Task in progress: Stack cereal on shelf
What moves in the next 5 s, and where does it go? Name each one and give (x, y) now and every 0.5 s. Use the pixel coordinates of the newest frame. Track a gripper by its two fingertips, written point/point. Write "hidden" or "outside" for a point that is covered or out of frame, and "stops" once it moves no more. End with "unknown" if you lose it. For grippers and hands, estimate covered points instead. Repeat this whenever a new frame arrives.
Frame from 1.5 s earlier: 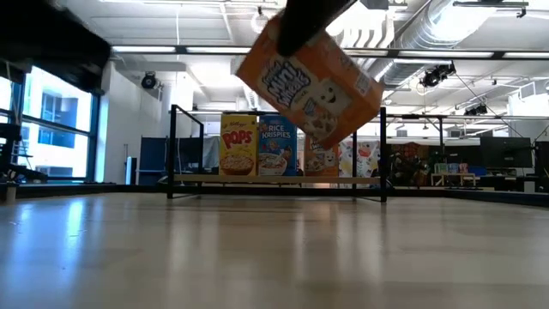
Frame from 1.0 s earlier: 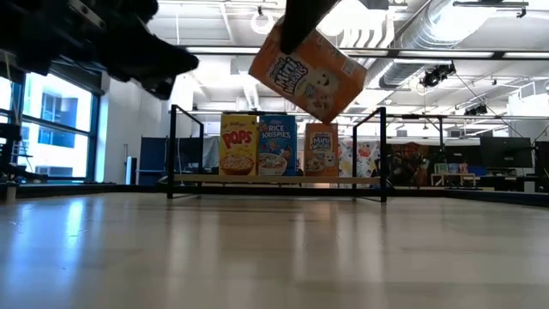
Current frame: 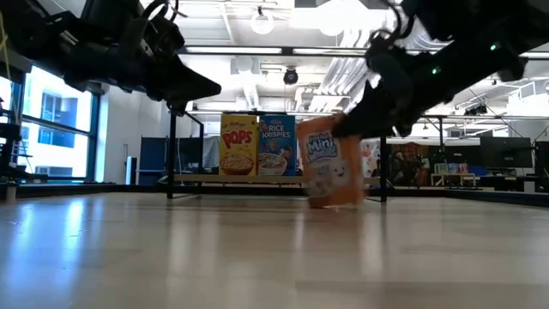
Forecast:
orange Mini-Wheats cereal box: (330, 160) (326, 162) (322, 163) stops
robot's left gripper: (220, 89)/(220, 89) (259, 101)/(259, 101) (287, 149)/(287, 149) (299, 153)/(299, 153) (300, 154)/(300, 154) (298, 143)/(298, 143) (286, 107)/(286, 107) (258, 50)/(258, 50) (204, 61)/(204, 61) (193, 74)/(193, 74) (190, 90)/(190, 90)
robot's right gripper: (331, 153)/(336, 156) (324, 132)/(329, 139) (364, 148)/(364, 148) (341, 163)/(341, 163) (337, 165)/(337, 165) (345, 173)/(349, 172) (355, 144)/(361, 142) (333, 111)/(340, 113) (307, 118)/(318, 124) (305, 149)/(317, 152) (307, 156)/(314, 158)

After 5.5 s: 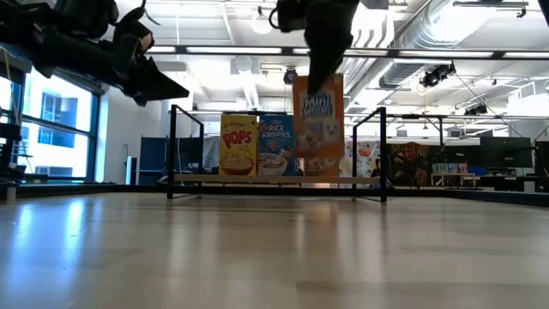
orange Mini-Wheats cereal box: (319, 116) (326, 135) (321, 142) (318, 147) stops
robot's left gripper: (189, 94)/(189, 94) (188, 90)/(188, 90) (187, 92)/(187, 92) (188, 91)/(188, 91) (189, 87)/(189, 87) (188, 89)/(188, 89) (188, 89)/(188, 89) (186, 77)/(186, 77) (180, 70)/(180, 70) (177, 73)/(177, 73) (170, 82)/(170, 82)
robot's right gripper: (309, 114)/(311, 116) (319, 133)/(318, 133) (317, 136)/(317, 136) (317, 131)/(317, 129) (305, 119)/(306, 119) (297, 133)/(297, 133) (298, 130)/(298, 130) (292, 105)/(292, 105) (328, 85)/(328, 85) (386, 97)/(386, 97) (417, 90)/(417, 90)

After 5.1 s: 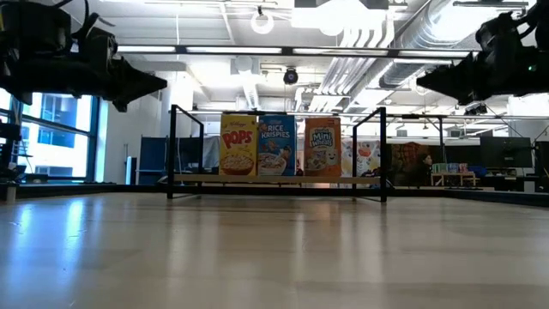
robot's left gripper: (168, 82)/(168, 82) (156, 81)/(156, 81) (149, 74)/(149, 74) (152, 95)/(152, 95) stops
robot's right gripper: (416, 98)/(416, 98) (414, 108)/(414, 108) (413, 116)/(413, 116) stops

